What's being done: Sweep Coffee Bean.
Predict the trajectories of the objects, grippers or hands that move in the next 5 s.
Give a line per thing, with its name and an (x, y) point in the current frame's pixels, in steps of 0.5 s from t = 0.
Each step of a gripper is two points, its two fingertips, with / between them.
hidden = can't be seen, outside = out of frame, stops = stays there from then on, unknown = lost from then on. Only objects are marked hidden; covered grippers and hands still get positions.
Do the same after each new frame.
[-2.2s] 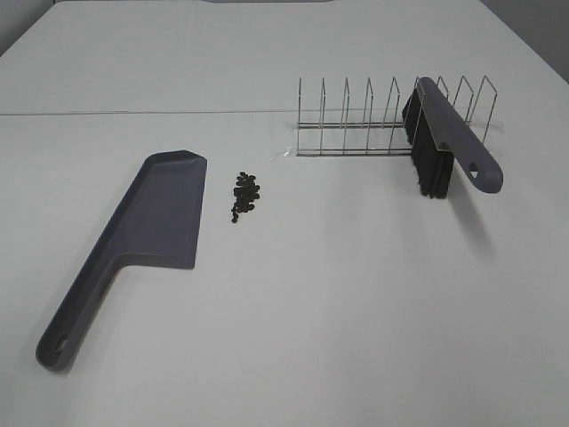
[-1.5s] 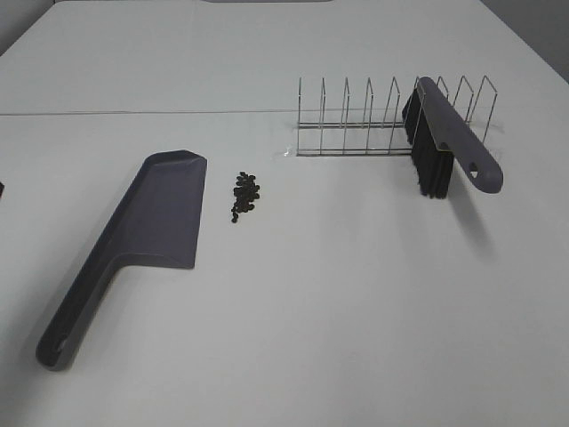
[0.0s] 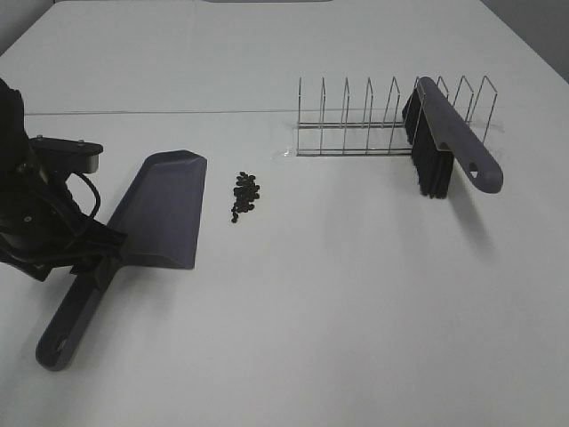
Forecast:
gray dustpan: (133, 244) (133, 244) (133, 244) (134, 245) (135, 245) (127, 190) stops
left gripper: (43, 280)/(101, 288) (60, 288)/(117, 299) (66, 283)/(120, 293) (73, 285)/(115, 293) (80, 286)/(110, 293) (73, 237)/(104, 242) stops
right gripper: outside outside outside outside outside outside outside (505, 22)/(559, 25) (450, 71)/(500, 68) (431, 121)/(470, 117) (427, 135)/(458, 130)

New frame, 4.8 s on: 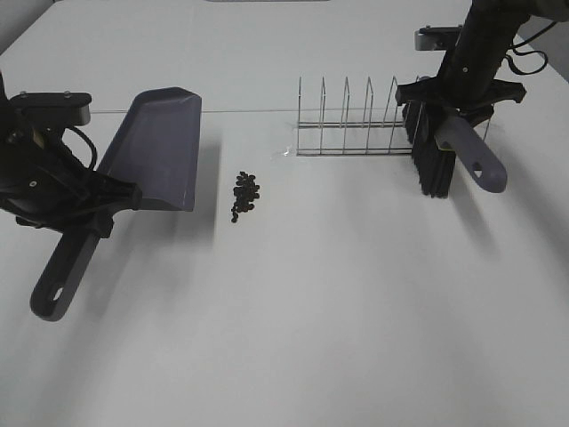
gray dustpan: (127, 186) (126, 189) (126, 193) (127, 205) (135, 240) stops
gray brush with black bristles: (447, 141) (449, 125) (450, 110) (440, 114) (386, 179) (331, 198) (256, 199) (213, 173) (273, 65) (421, 77) (458, 123)
dark coffee beans: (244, 195) (244, 195) (244, 195) (244, 195) (244, 195) (244, 195) (202, 207) (133, 225) stops
left gripper: (74, 232)/(106, 238) (72, 235)/(104, 240) (71, 237)/(103, 243) (72, 248)/(103, 255) (82, 281)/(111, 287) stops
right gripper: (429, 141)/(458, 136) (425, 127)/(457, 121) (422, 114)/(457, 106) (409, 120)/(444, 111) (358, 186)/(389, 177) (309, 205)/(337, 196) (233, 207)/(262, 197) (190, 179)/(222, 169) (244, 69)/(280, 58) (383, 76)/(423, 67) (424, 123)/(461, 115)

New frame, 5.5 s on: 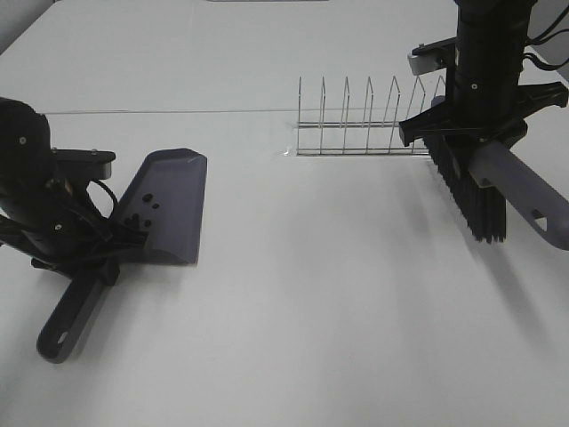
gray dustpan: (134, 239) (132, 214) (132, 213) (132, 213) (132, 213) (132, 213) (133, 207) (135, 199) (144, 199) (172, 221) (201, 243)
gray brush with black bristles: (489, 174) (492, 166) (486, 167) (475, 160) (461, 139) (458, 139) (455, 142) (450, 142) stops
dark coffee beans: (130, 227) (127, 201) (126, 200) (126, 200) (126, 200) (126, 200) (127, 196) (127, 189) (136, 191) (164, 215) (192, 239)
left gripper: (82, 279)/(110, 286) (78, 257)/(108, 263) (77, 255)/(108, 261) (77, 254)/(108, 261) (77, 254)/(108, 261) (77, 254)/(108, 261) (79, 250)/(110, 256) (80, 244)/(113, 250) (88, 245)/(124, 250) (110, 265)/(161, 270) (133, 285)/(197, 290)
right gripper: (461, 176)/(494, 170) (464, 166)/(498, 161) (459, 169)/(492, 163) (450, 164)/(482, 158) (438, 145)/(470, 139) (435, 143)/(466, 138) (433, 127)/(471, 123) (430, 101)/(478, 96) (429, 78)/(485, 74) (434, 69)/(491, 65) (439, 60)/(497, 56)

